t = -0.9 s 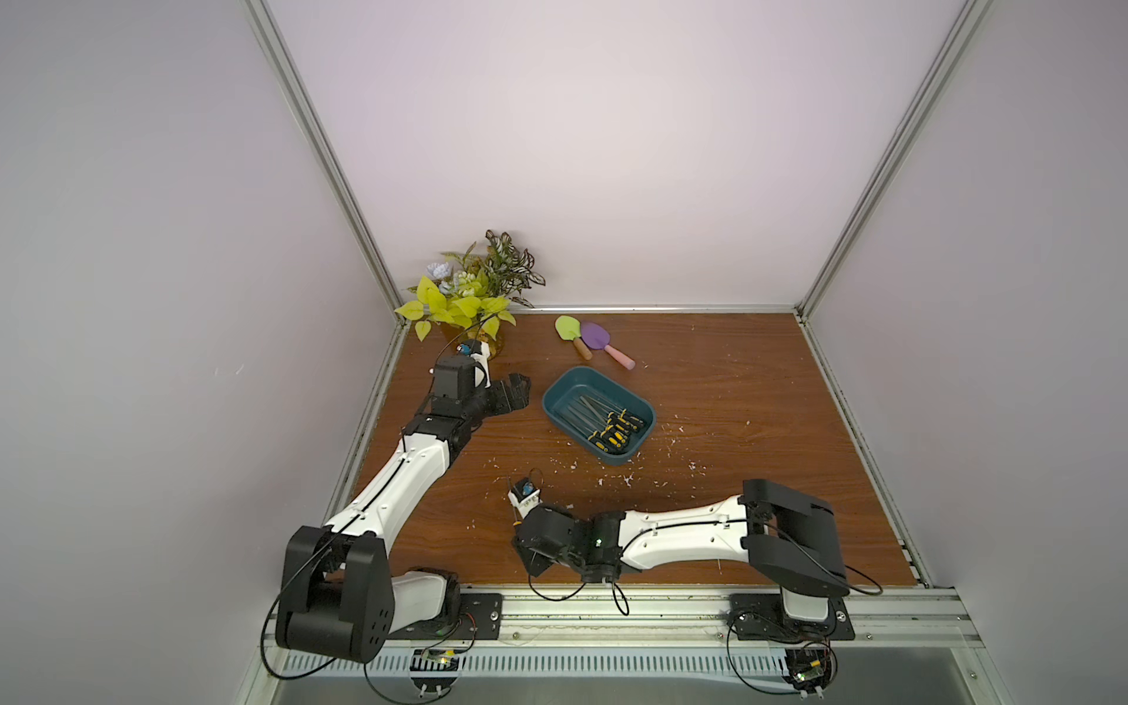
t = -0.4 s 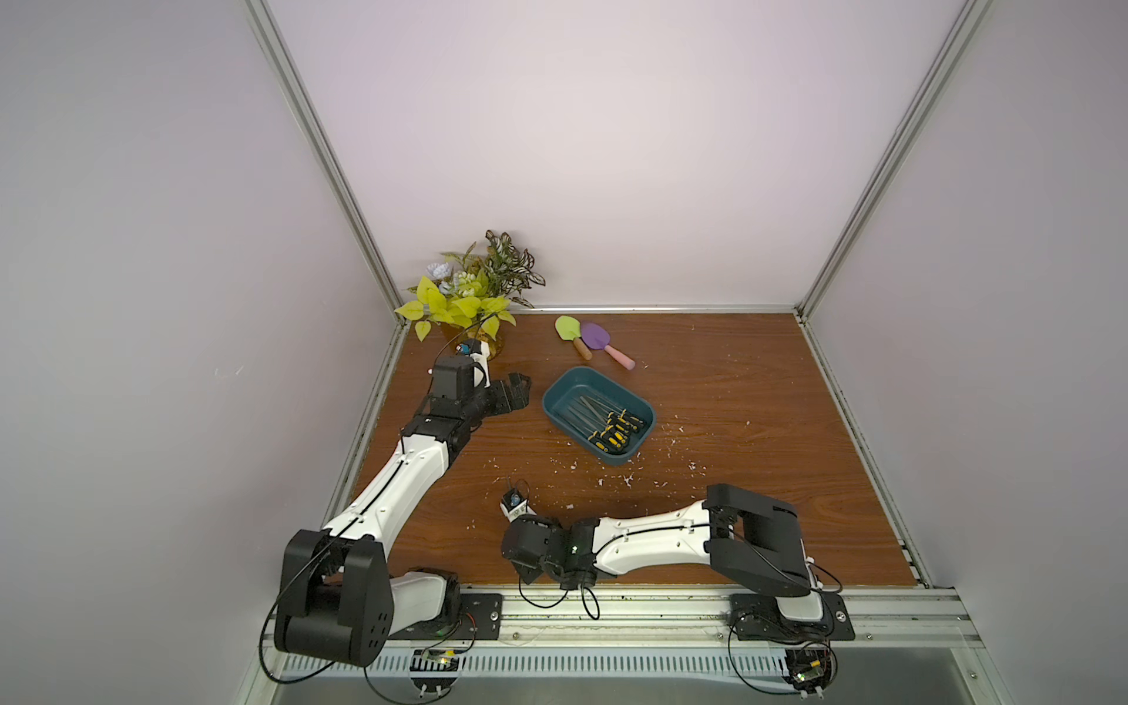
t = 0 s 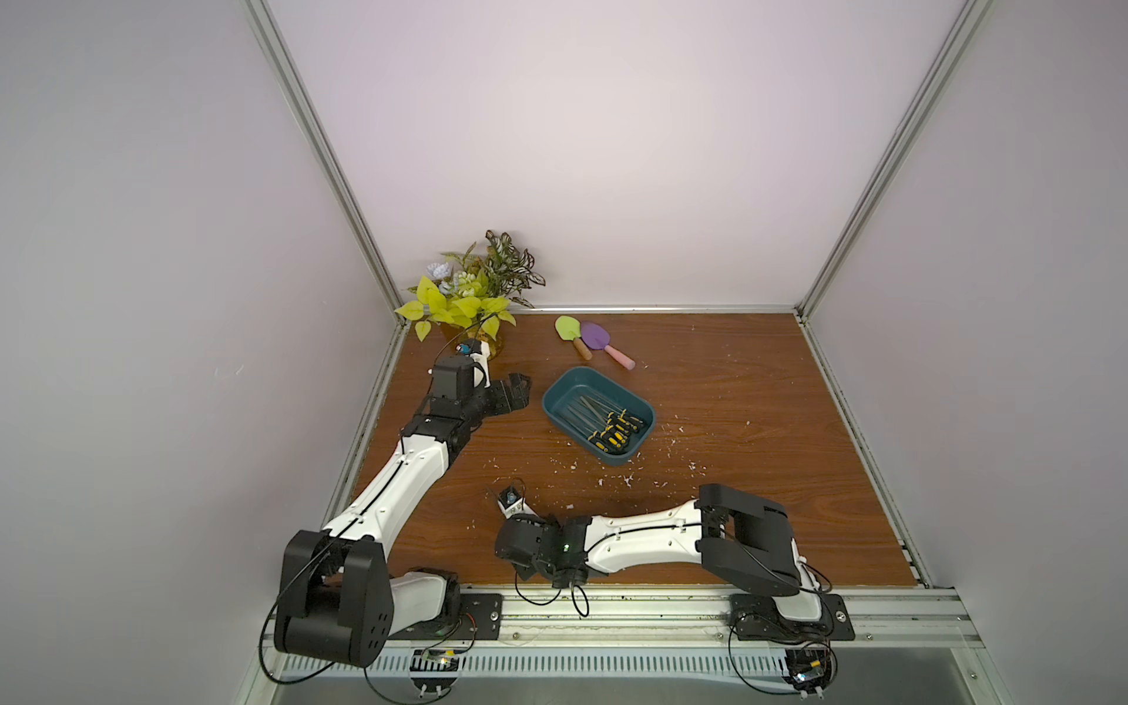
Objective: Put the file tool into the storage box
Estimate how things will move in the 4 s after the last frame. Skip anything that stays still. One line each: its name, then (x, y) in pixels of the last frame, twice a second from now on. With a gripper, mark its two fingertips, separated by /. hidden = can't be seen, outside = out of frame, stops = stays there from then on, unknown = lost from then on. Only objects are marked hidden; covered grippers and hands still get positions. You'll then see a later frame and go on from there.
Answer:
left gripper: (529, 377)/(527, 402) (516, 370)/(518, 398) (518, 372)/(518, 400) (523, 374)/(523, 402) (510, 385)/(517, 412) (439, 405)/(478, 405) (419, 424)/(469, 415) (423, 417)/(473, 408) (430, 410)/(480, 403)
right gripper: (506, 550)/(516, 569) (538, 520)/(546, 541) (598, 453)/(608, 476) (601, 438)/(611, 453) (611, 433)/(627, 450) (701, 416)/(745, 417) (728, 410)/(781, 412) (740, 412)/(794, 415) (741, 408)/(798, 415)

